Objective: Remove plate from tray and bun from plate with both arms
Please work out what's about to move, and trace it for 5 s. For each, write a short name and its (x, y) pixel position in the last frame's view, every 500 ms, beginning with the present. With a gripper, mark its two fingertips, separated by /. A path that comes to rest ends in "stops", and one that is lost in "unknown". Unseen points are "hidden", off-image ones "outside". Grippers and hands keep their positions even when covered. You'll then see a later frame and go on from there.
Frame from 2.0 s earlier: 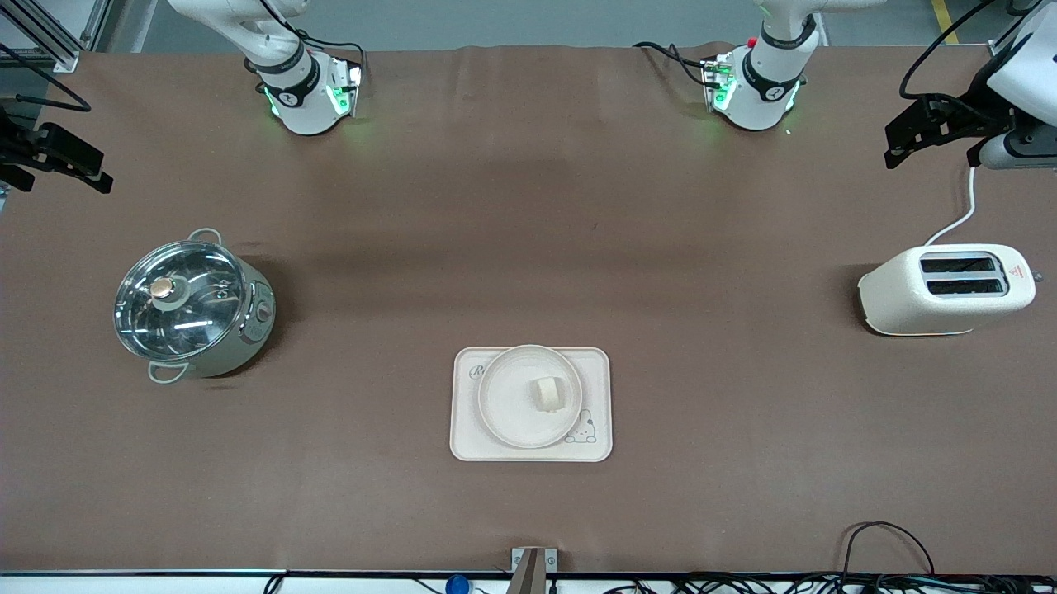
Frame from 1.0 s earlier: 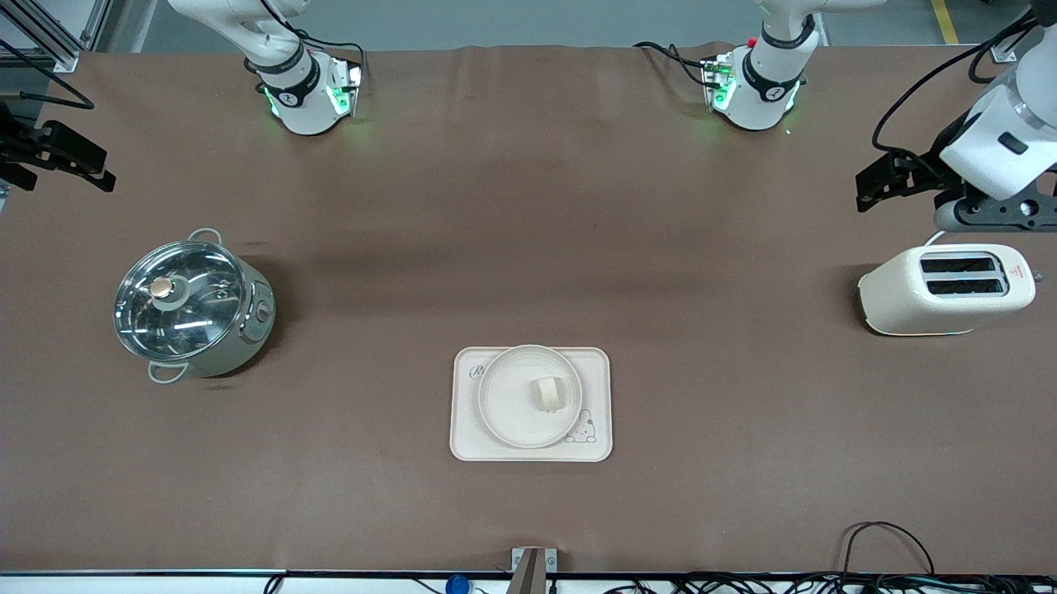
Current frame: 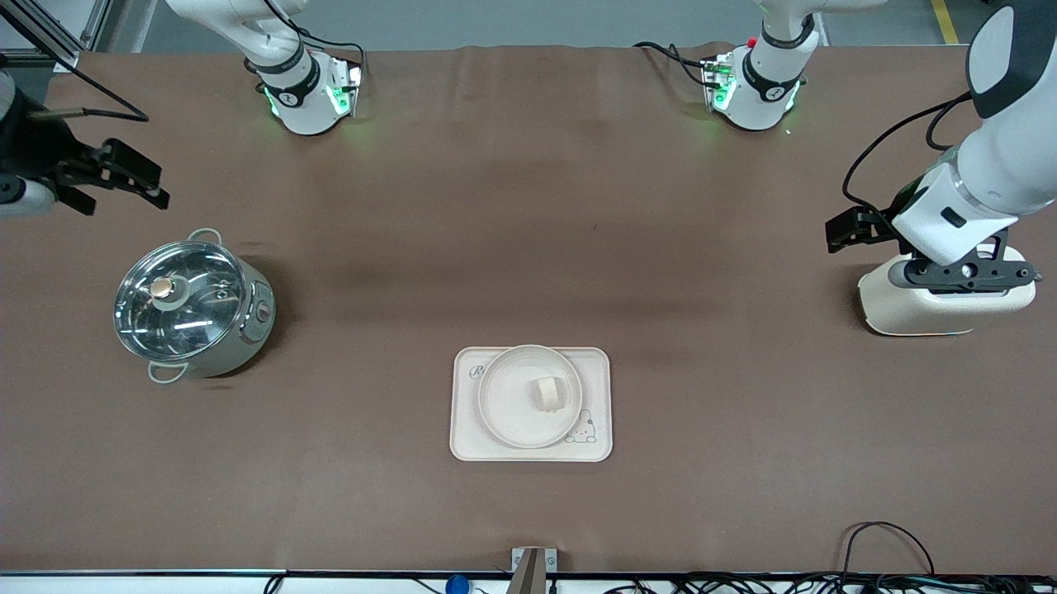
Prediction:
round white plate: (530, 396) (530, 396) (530, 396) (530, 396) (530, 396) (530, 396) (530, 396) (534, 404) (535, 407) (551, 386) (544, 322)
small white bun: (548, 393) (548, 393) (548, 393) (548, 393) (548, 393) (548, 393) (548, 393) (552, 399) (555, 402) (571, 382) (564, 319)
robot's left gripper: (832, 247)/(897, 249) (837, 263)/(903, 264) (842, 272)/(908, 273) (844, 272)/(911, 273) (846, 274)/(912, 274) (842, 277)/(908, 277) (841, 276)/(906, 277) (832, 275)/(898, 277) (829, 274)/(895, 277) (807, 271)/(872, 272) (779, 266)/(844, 267)
robot's right gripper: (96, 209)/(164, 203) (201, 261)/(261, 259) (315, 312)/(367, 319) (401, 350)/(448, 361) (438, 369)/(482, 380) (474, 384)/(512, 395) (467, 390)/(502, 399) (481, 395)/(491, 398) (487, 399)/(489, 400) (501, 380)/(503, 381) (497, 315)/(499, 315)

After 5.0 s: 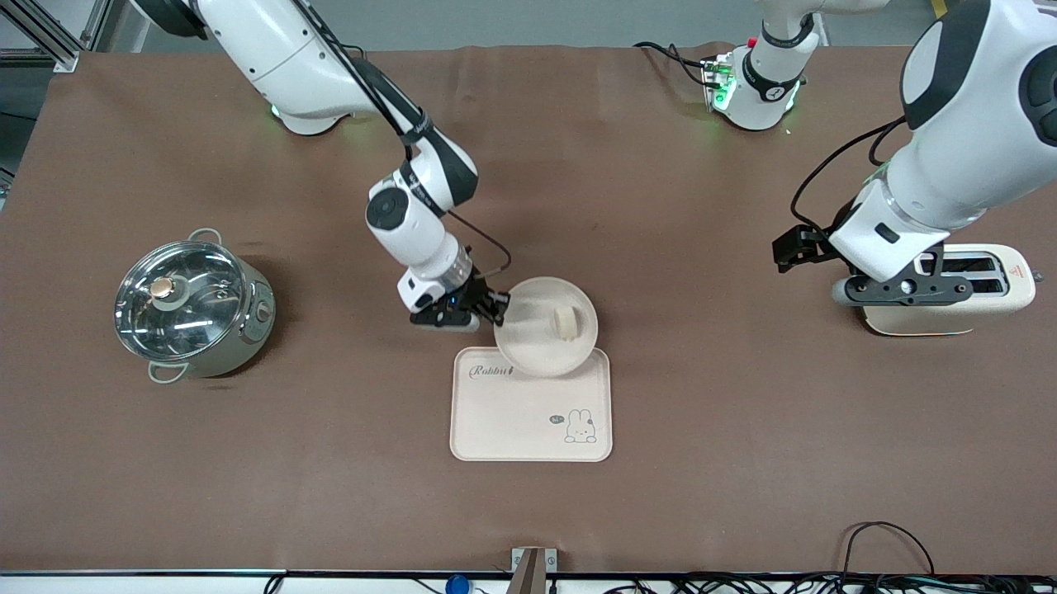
round white plate: (545, 327) (535, 282) stops
small white bun: (565, 323) (555, 279) (555, 279) (555, 279) hidden hidden hidden hidden hidden hidden (751, 365)
robot's left gripper: (782, 267)/(846, 267) (749, 267)/(812, 266) (676, 284)/(732, 273) (585, 302)/(631, 285) (539, 289)/(580, 275) (534, 280)/(568, 269) (541, 280)/(564, 272) (545, 283)/(553, 280) (594, 308)/(602, 305) (712, 356)/(720, 352) (745, 372)/(754, 367)
robot's right gripper: (498, 322)/(500, 323) (489, 282)/(491, 282) (479, 279)/(502, 277) (448, 294)/(486, 294) (335, 317)/(383, 315) (188, 333)/(246, 331) (61, 300)/(129, 298) outside/(74, 272) outside/(37, 239) outside/(52, 221) (8, 213)/(79, 218)

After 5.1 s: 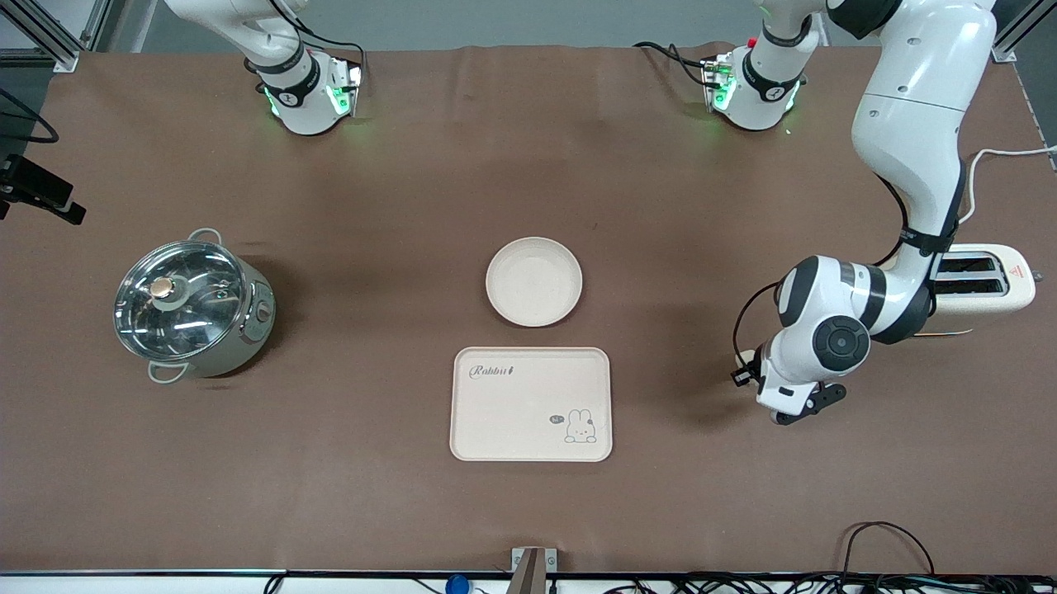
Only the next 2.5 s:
robot's left gripper: (744, 372)/(757, 366) (748, 394)/(788, 375) (818, 387)/(875, 376) (896, 293)/(963, 285) (922, 256)/(997, 251) (915, 194)/(996, 195)

